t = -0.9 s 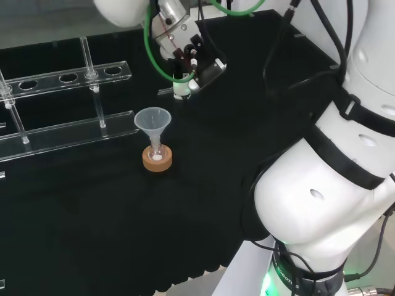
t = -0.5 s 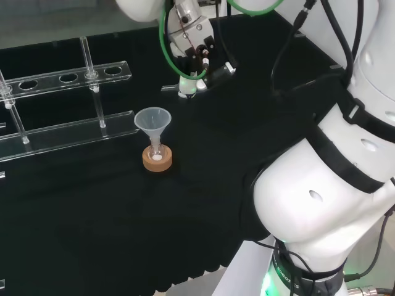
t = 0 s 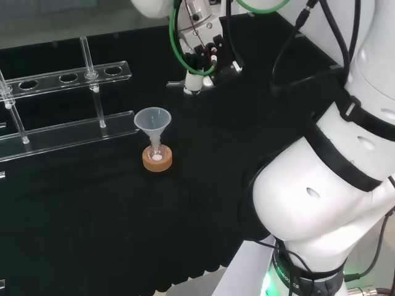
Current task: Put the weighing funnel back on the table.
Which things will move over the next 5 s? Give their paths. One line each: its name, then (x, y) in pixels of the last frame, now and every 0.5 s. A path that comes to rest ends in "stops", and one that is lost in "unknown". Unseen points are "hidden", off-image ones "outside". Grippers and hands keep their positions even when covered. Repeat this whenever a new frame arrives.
clear glass weighing funnel: (187, 86) (188, 85) (185, 83) (175, 90) (173, 98) (174, 103) (176, 106) (176, 109) stops
robot's hand: (197, 84) (197, 84) (194, 82) (182, 87) (180, 97) (182, 102) (182, 105) (182, 107) (183, 109) stops

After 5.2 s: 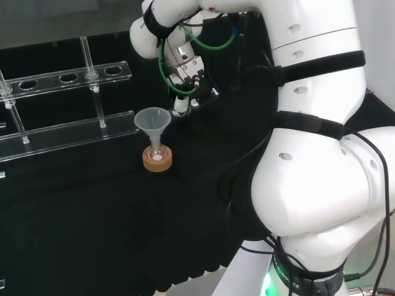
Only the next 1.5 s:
robot's hand: (182, 111) (175, 107) (174, 96) (175, 83)

